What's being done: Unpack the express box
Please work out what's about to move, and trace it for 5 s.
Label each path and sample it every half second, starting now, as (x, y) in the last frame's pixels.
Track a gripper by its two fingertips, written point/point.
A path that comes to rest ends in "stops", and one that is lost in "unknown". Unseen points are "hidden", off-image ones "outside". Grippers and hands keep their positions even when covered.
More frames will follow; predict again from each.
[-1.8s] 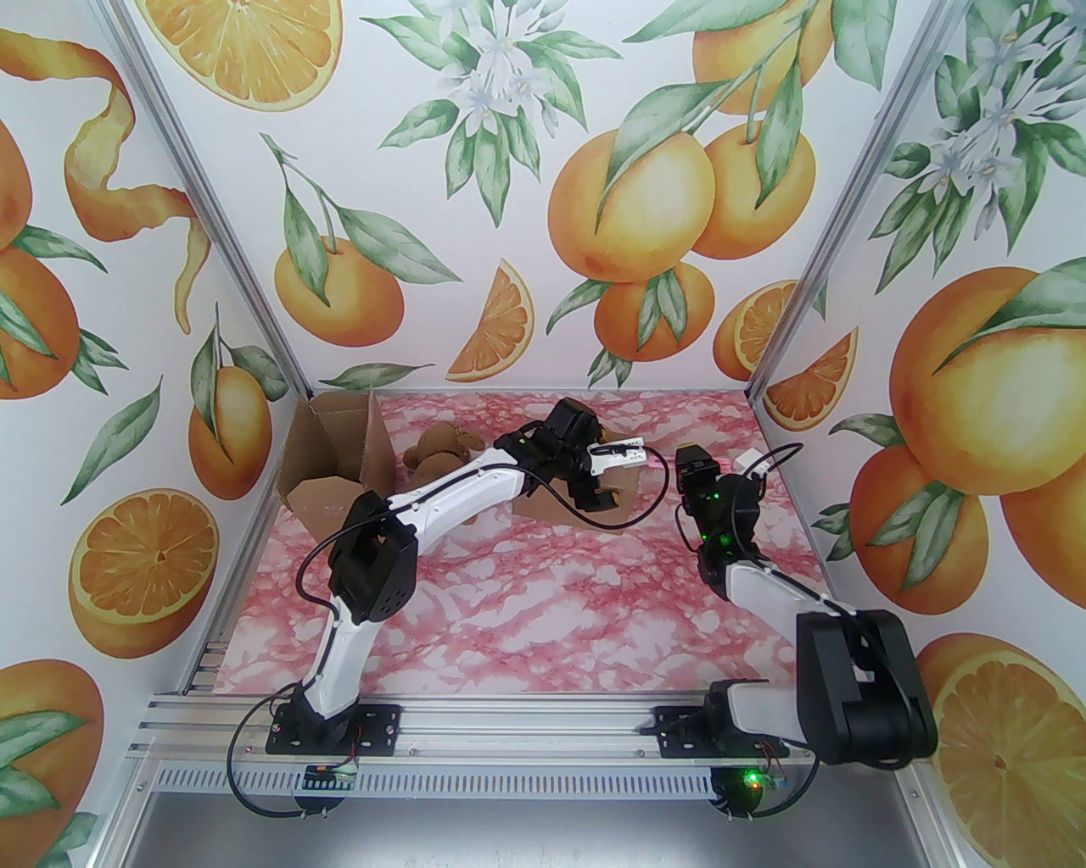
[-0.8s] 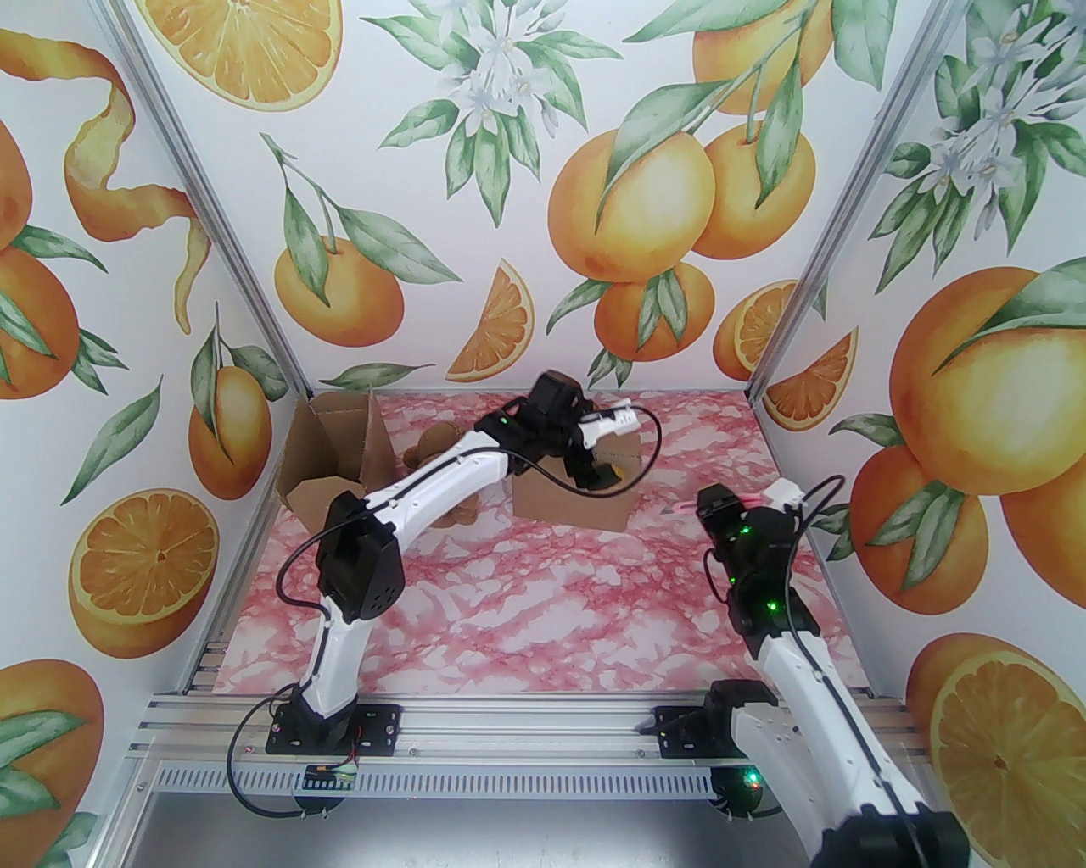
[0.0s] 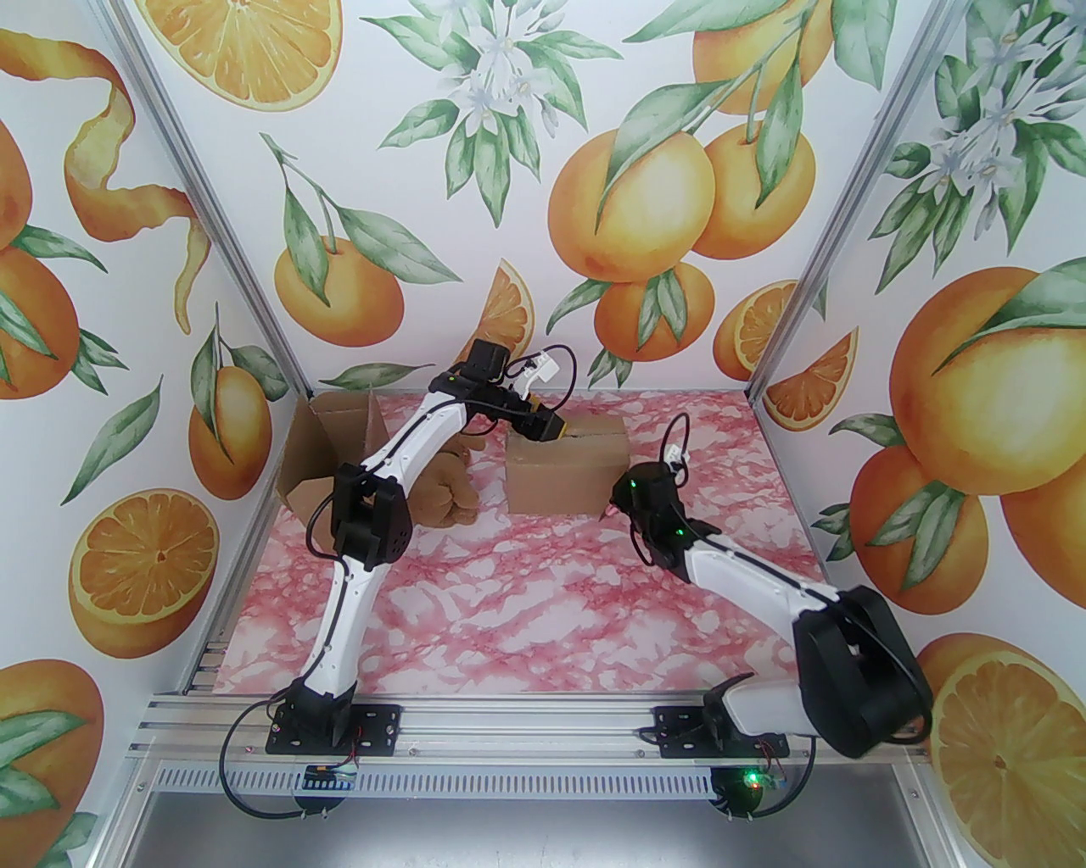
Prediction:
pink utility knife: (628, 498) (611, 446) (651, 440) (690, 434) (667, 491) (635, 483) (647, 475) (662, 466) (665, 457) stops
left gripper: (565, 431)/(543, 407) (536, 475)/(521, 442) (546, 470)/(535, 430) (557, 465)/(550, 417) (531, 417)/(516, 397) (515, 447)/(501, 417) (535, 471)/(524, 419) (568, 503)/(574, 437) (580, 515)/(597, 449) (580, 508)/(596, 442) (582, 502)/(596, 437)
right gripper: (618, 505)/(614, 493) (599, 449)/(597, 437) (635, 442)/(633, 429) (672, 434)/(668, 420) (655, 496)/(653, 484) (625, 487)/(622, 475) (636, 478)/(635, 465) (654, 469)/(655, 456) (658, 460)/(660, 447) stops

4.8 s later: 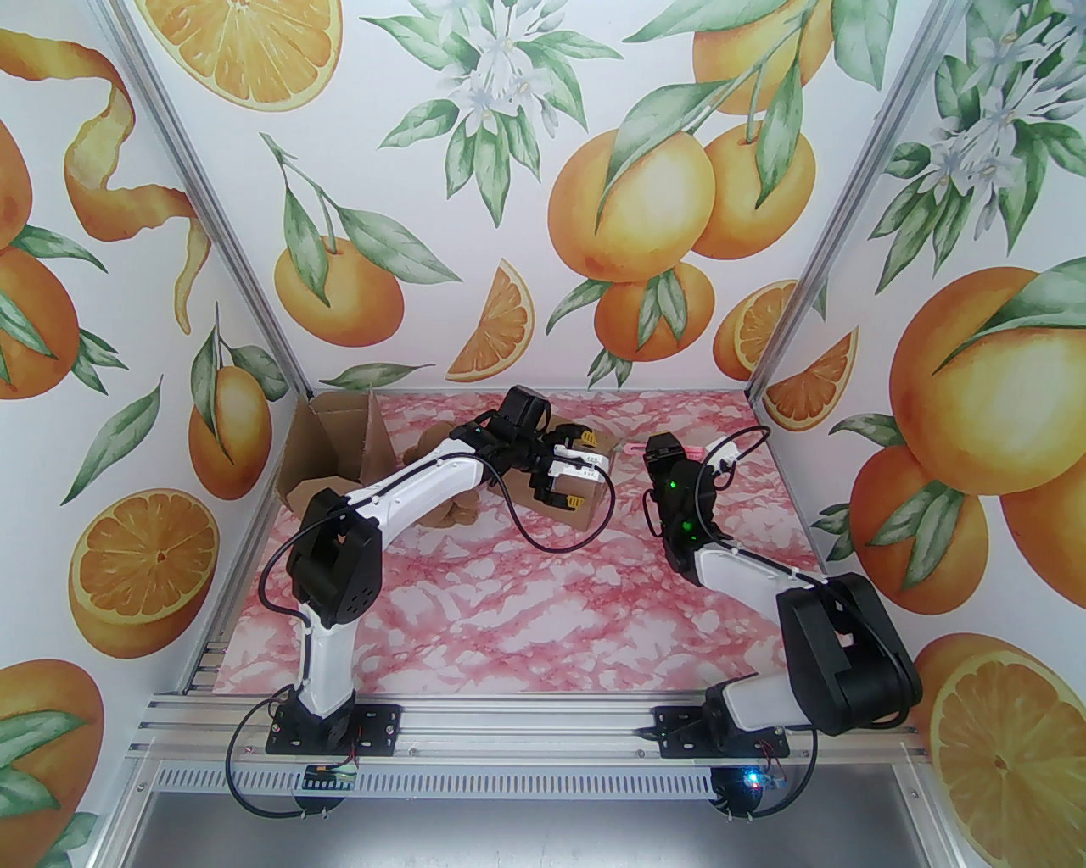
pink utility knife: (663, 451) (663, 458) (663, 465) (663, 471) (663, 476) (663, 481) (675, 466) (667, 465) stops
right gripper: (657, 453)/(660, 439) (659, 459)/(662, 445) (661, 465)/(665, 451) (663, 472)/(667, 459) (665, 478)/(670, 467) (667, 485)/(672, 475) (680, 468)/(685, 456) (668, 465)/(673, 452) stops

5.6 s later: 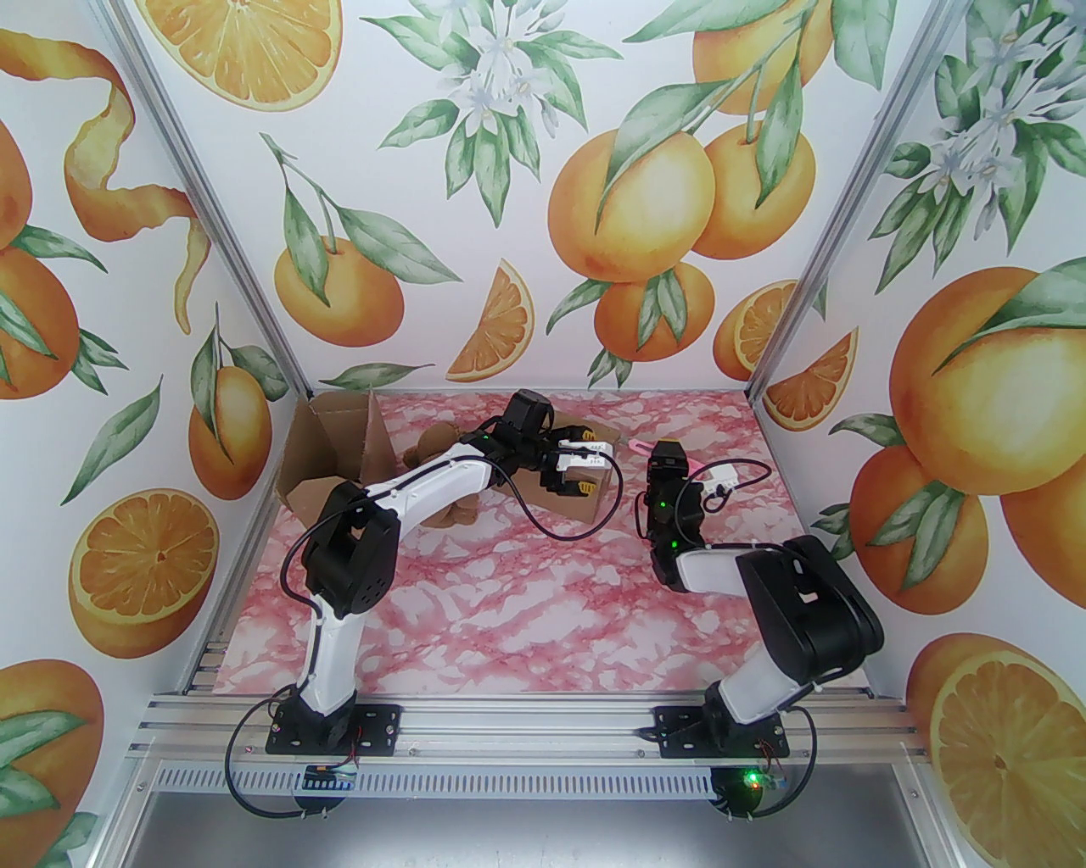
pink utility knife: (663, 458) (662, 458) (660, 460) (661, 469) (666, 479) (669, 463) (658, 444) stops
right gripper: (665, 458)/(670, 446) (664, 459)/(667, 447) (661, 462)/(666, 450) (661, 471)/(665, 459) (663, 480)/(667, 468) (665, 463)/(669, 451) (655, 446)/(658, 434) stops

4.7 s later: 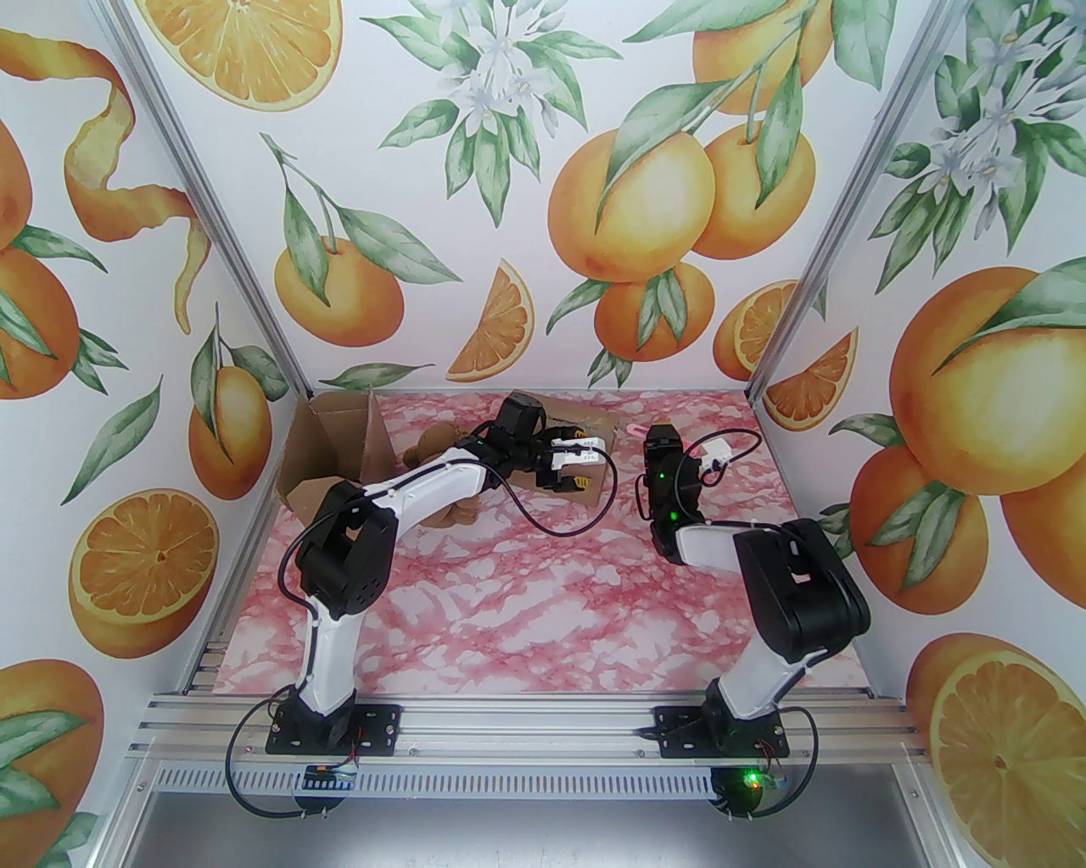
taped cardboard box: (563, 453) (563, 453) (563, 453) (567, 453) (572, 449) (585, 436) (601, 446) (616, 455) stops
pink utility knife: (658, 437) (657, 439) (655, 444) (656, 454) (656, 461) (656, 465) (670, 479) (685, 493) (704, 518) (705, 537) (697, 541)
left gripper: (589, 481)/(587, 434) (589, 481)/(587, 434) (590, 471)/(584, 426) (596, 473)/(587, 427) (599, 470)/(588, 426) (596, 450)/(579, 408) (609, 436)/(589, 390) (621, 421)/(598, 372) (620, 424)/(599, 379) (608, 422)/(593, 394) (599, 414)/(588, 401)
right gripper: (657, 439)/(660, 427) (655, 441)/(658, 429) (652, 446)/(655, 434) (652, 455)/(655, 443) (651, 463)/(655, 451) (653, 469)/(656, 455) (668, 483)/(670, 469) (683, 496)/(685, 483) (702, 522)/(704, 508) (701, 544)/(699, 532) (694, 527)/(686, 514)

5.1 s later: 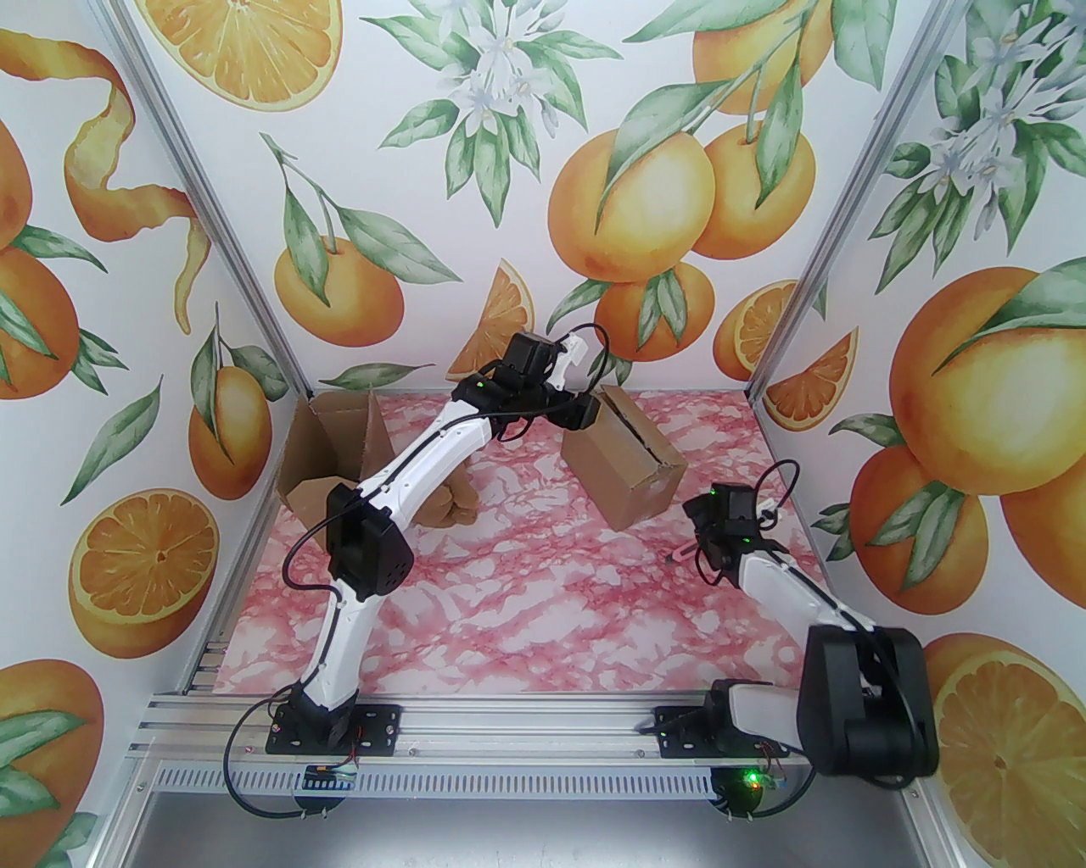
taped cardboard box: (623, 459) (623, 459) (623, 459) (623, 459) (623, 459) (625, 459) (627, 458) (609, 471) (594, 475) (589, 476) (579, 473)
left gripper: (597, 414)/(587, 402) (597, 424)/(592, 412) (597, 437)/(594, 424) (597, 437)/(594, 424) (597, 437)/(594, 424) (596, 436)/(593, 422) (581, 429)/(579, 415) (577, 409)/(577, 395) (611, 435)/(612, 422) (599, 461)/(606, 451) (579, 452)/(586, 442)
right gripper: (694, 519)/(685, 505) (655, 424)/(652, 409) (618, 444)/(616, 429) (621, 443)/(618, 428) (625, 443)/(622, 427) (633, 433)/(628, 418) (639, 425)/(636, 410) (623, 444)/(628, 430) (613, 449)/(618, 437) stops

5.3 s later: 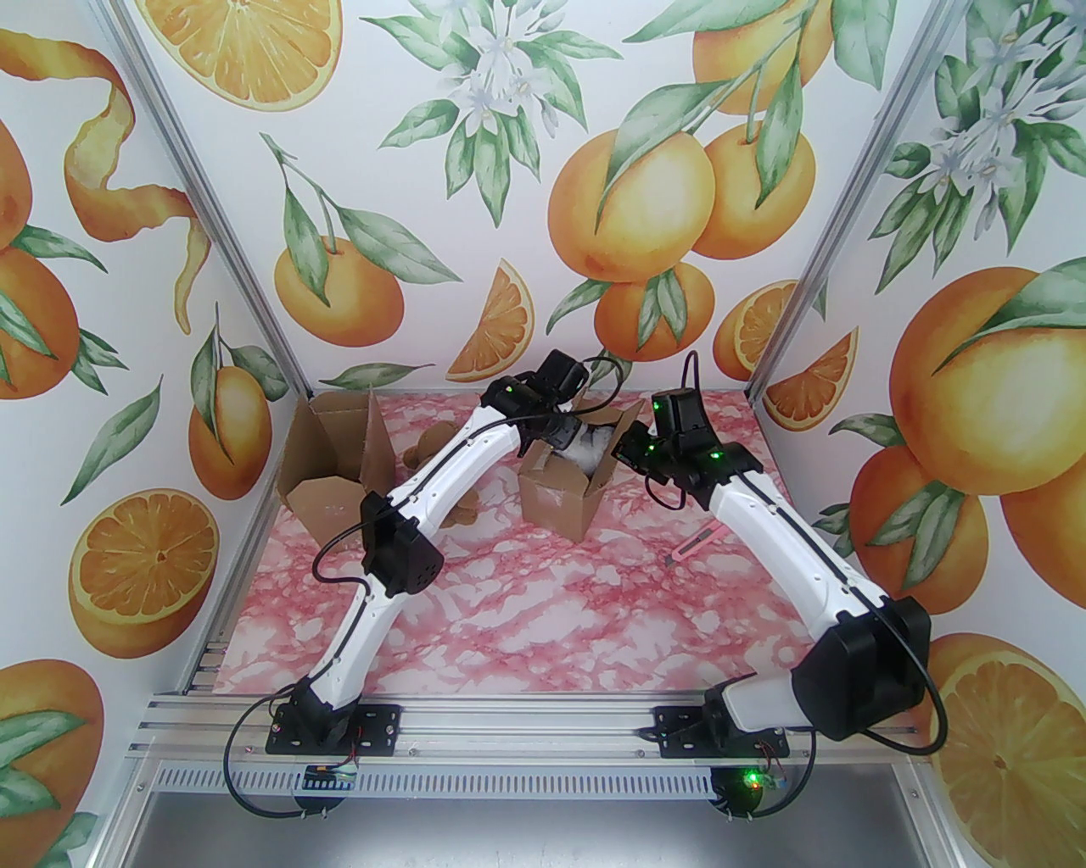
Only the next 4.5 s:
taped cardboard box: (574, 471) (575, 470) (570, 459) (564, 448) (562, 443) (564, 445) (569, 446) (566, 441) (557, 429) (562, 429)
left gripper: (567, 446)/(574, 436) (553, 432)/(560, 422) (549, 422)/(555, 411) (545, 411)/(550, 400) (544, 406)/(549, 394) (547, 408)/(552, 396) (549, 411)/(554, 399) (546, 409)/(551, 397) (540, 400)/(545, 388) (541, 398)/(546, 387)
right gripper: (613, 456)/(618, 444) (614, 456)/(619, 444) (616, 434)/(619, 420) (618, 412)/(619, 396) (593, 430)/(592, 415) (591, 445)/(588, 432) (614, 434)/(612, 420) (626, 425)/(624, 408) (594, 421)/(594, 399) (555, 451)/(552, 432)

